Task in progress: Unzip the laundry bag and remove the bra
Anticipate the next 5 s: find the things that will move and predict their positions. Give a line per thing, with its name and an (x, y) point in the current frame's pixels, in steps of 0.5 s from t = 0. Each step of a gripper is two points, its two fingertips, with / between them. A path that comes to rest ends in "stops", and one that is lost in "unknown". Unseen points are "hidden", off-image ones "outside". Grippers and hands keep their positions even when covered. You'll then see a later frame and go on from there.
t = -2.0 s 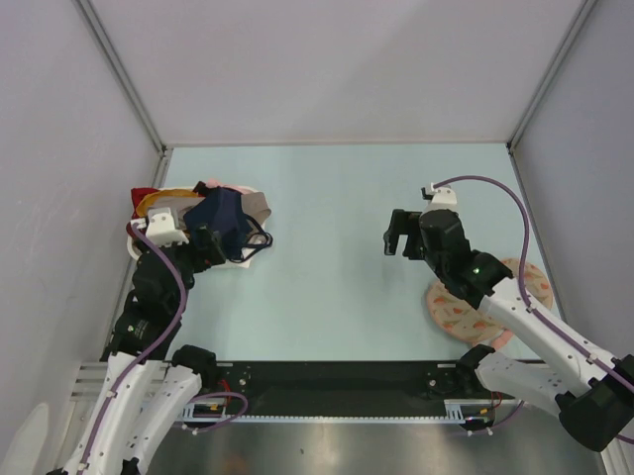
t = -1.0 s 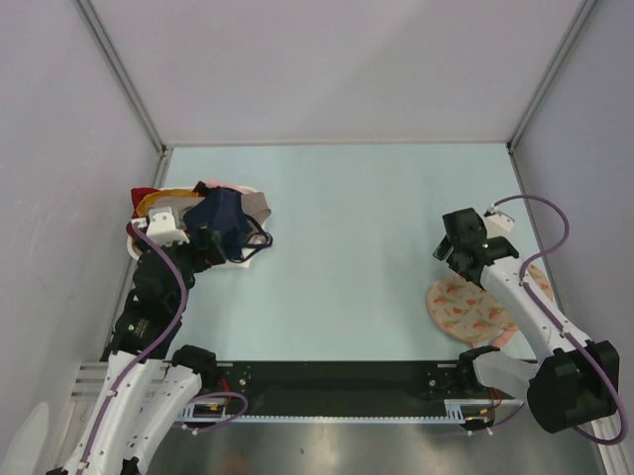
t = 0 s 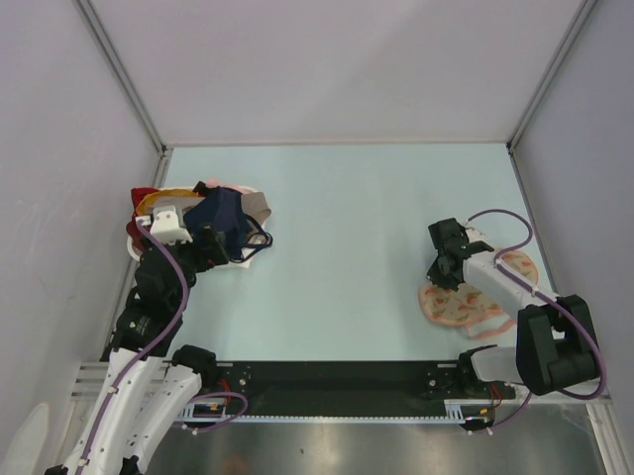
peach patterned mesh laundry bag: (479, 292) (424, 269) (363, 258) stops
robot's left gripper: (184, 239)/(222, 233) (184, 239)/(222, 233) (184, 239)/(222, 233) (187, 240)/(225, 234) (210, 243)/(245, 239) (232, 245)/(266, 243) (257, 252)/(290, 254) (290, 260)/(320, 263) (315, 269)/(334, 272) (334, 272)/(334, 272) (343, 280)/(343, 280)
robot's right gripper: (437, 282)/(437, 282) (379, 265)/(379, 265) (332, 278)/(336, 277) (325, 270)/(350, 261) (328, 305)/(351, 299) (329, 317)/(353, 314) (368, 287)/(394, 290) (379, 277)/(406, 280) (366, 282)/(391, 285) (351, 309)/(376, 312) (337, 317)/(360, 317)

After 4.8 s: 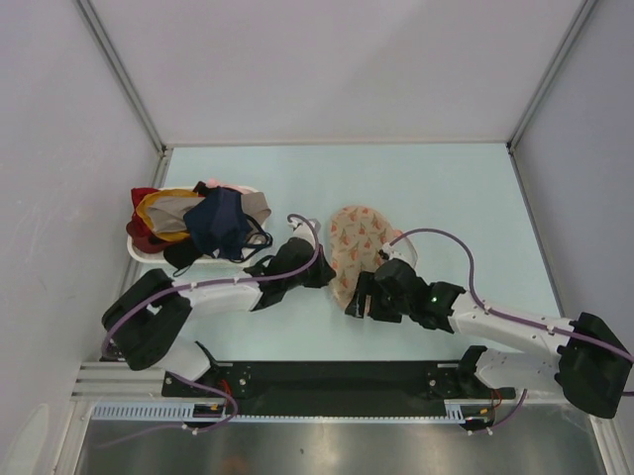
peach patterned mesh laundry bag: (363, 257) (364, 261) (365, 263) (359, 263) (354, 263) (352, 263) (351, 263) (350, 264) (358, 262) (359, 257) (353, 256)
robot's left gripper: (335, 273)/(335, 273) (346, 285)/(346, 285) (353, 293)/(353, 293) (355, 299)/(355, 299) (355, 301)/(355, 301) (352, 300)/(352, 300) (347, 295)/(347, 295) (344, 293)/(344, 293) (356, 283)/(356, 283) (327, 274)/(355, 275) (309, 300)/(331, 298)
robot's right gripper: (347, 311)/(370, 314) (335, 321)/(357, 321) (351, 323)/(368, 323) (363, 315)/(372, 316) (368, 313)/(368, 313) (368, 314)/(368, 314) (371, 313)/(371, 313) (386, 317)/(386, 317) (391, 317)/(391, 317) (373, 320)/(373, 320) (335, 313)/(335, 313)

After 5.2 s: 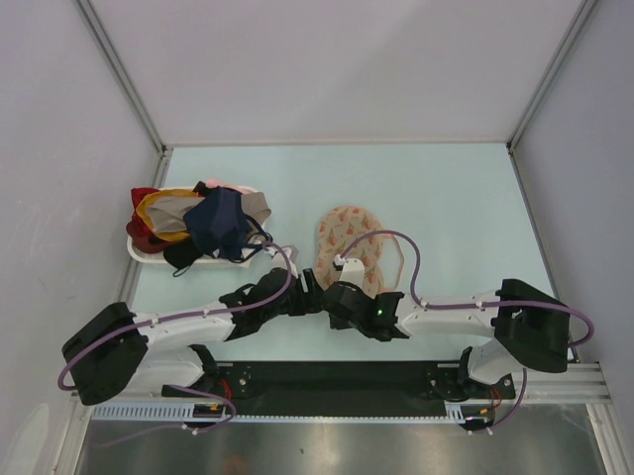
peach patterned mesh laundry bag: (351, 256) (350, 256) (350, 256) (349, 256) (348, 258) (348, 259) (349, 262) (348, 264) (345, 266) stops
robot's left gripper: (310, 300)/(330, 298) (319, 297)/(327, 296) (324, 295)/(324, 295) (323, 295)/(323, 295) (318, 293)/(318, 293) (315, 293)/(315, 293) (306, 281)/(306, 281) (285, 274)/(304, 271) (288, 298)/(305, 295) (294, 301)/(307, 299) (300, 303)/(300, 303)
robot's right gripper: (331, 313)/(331, 313) (330, 313)/(330, 313) (329, 314)/(329, 314) (330, 313)/(330, 313) (348, 315)/(348, 315) (356, 311)/(356, 311) (338, 315)/(338, 315) (323, 319)/(323, 319) (308, 318)/(308, 318) stops

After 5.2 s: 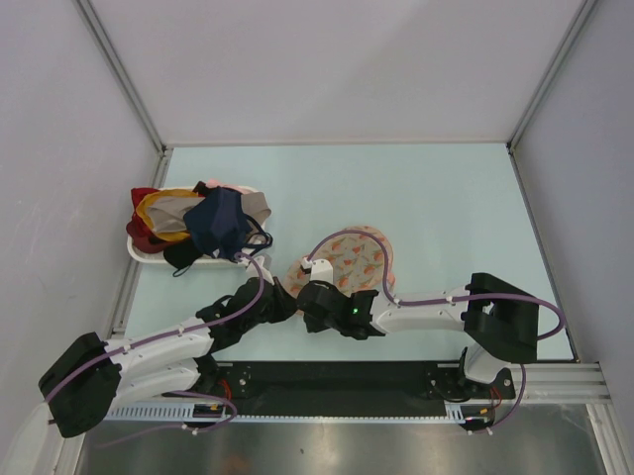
peach patterned mesh laundry bag: (342, 269) (340, 270) (339, 272) (341, 275) (349, 283) (342, 286) (342, 286) (341, 285) (341, 284) (344, 282) (351, 284)
robot's left gripper: (300, 303)/(300, 303) (299, 302)/(299, 302) (297, 302)/(297, 302) (297, 294)/(297, 294) (272, 280)/(295, 278) (271, 304)/(293, 300) (289, 298)/(291, 298) (290, 298)/(290, 298) (290, 296)/(290, 296) (291, 293)/(291, 293) (301, 278)/(303, 278)
robot's right gripper: (306, 318)/(306, 318) (316, 319)/(316, 319) (337, 317)/(337, 317) (335, 317)/(335, 317) (315, 317)/(315, 317) (302, 313)/(302, 313) (301, 314)/(301, 314) (302, 313)/(302, 313) (315, 314)/(315, 314) (335, 315)/(335, 315) (336, 313)/(336, 313)

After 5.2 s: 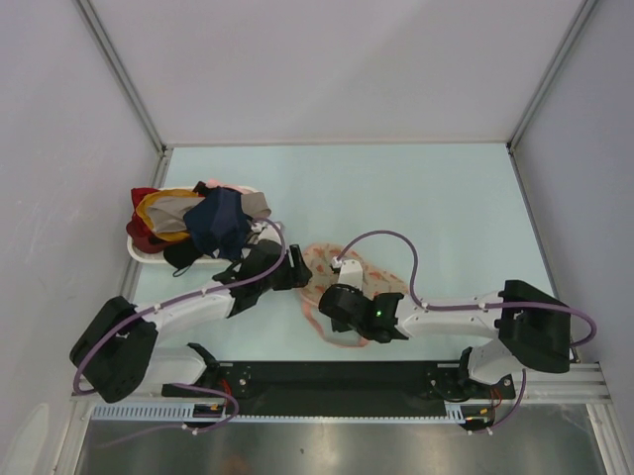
peach patterned mesh laundry bag: (353, 285) (346, 295) (342, 297) (342, 297) (341, 294) (340, 288) (342, 282) (342, 278) (337, 279) stops
robot's left gripper: (290, 275)/(310, 272) (280, 296)/(300, 293) (290, 296)/(304, 292) (300, 294)/(300, 294) (301, 290)/(301, 290) (298, 285)/(298, 285) (300, 277)/(300, 277) (287, 267)/(310, 264) (290, 294)/(313, 292) (299, 302)/(315, 299) (312, 301)/(312, 301)
robot's right gripper: (334, 315)/(334, 315) (311, 310)/(311, 310) (310, 310)/(310, 310) (310, 310)/(310, 310) (315, 310)/(315, 310) (327, 316)/(327, 316) (333, 321)/(333, 321) (333, 324)/(333, 324) (313, 322)/(313, 322) (310, 321)/(310, 321) (308, 319)/(308, 319)

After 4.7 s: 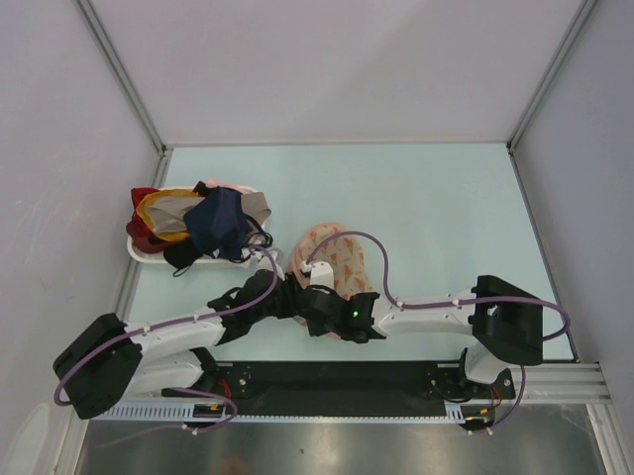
peach patterned mesh laundry bag: (334, 279) (333, 278) (331, 275) (328, 269) (328, 266) (341, 264) (336, 263) (330, 263) stops
robot's left gripper: (303, 303)/(315, 301) (312, 301)/(312, 301) (309, 296)/(309, 296) (304, 290)/(304, 290) (304, 287)/(304, 287) (312, 277)/(321, 276) (289, 273)/(312, 271) (283, 298)/(300, 295) (292, 299)/(292, 299) (291, 295)/(291, 295) (290, 290)/(290, 290)
robot's right gripper: (309, 320)/(309, 320) (308, 319)/(308, 319) (313, 321)/(313, 321) (324, 326)/(324, 326) (332, 329)/(332, 329) (332, 327)/(332, 327) (312, 321)/(312, 321) (296, 317)/(296, 317) (295, 316)/(295, 316) (298, 317)/(298, 317) (309, 320)/(309, 320)

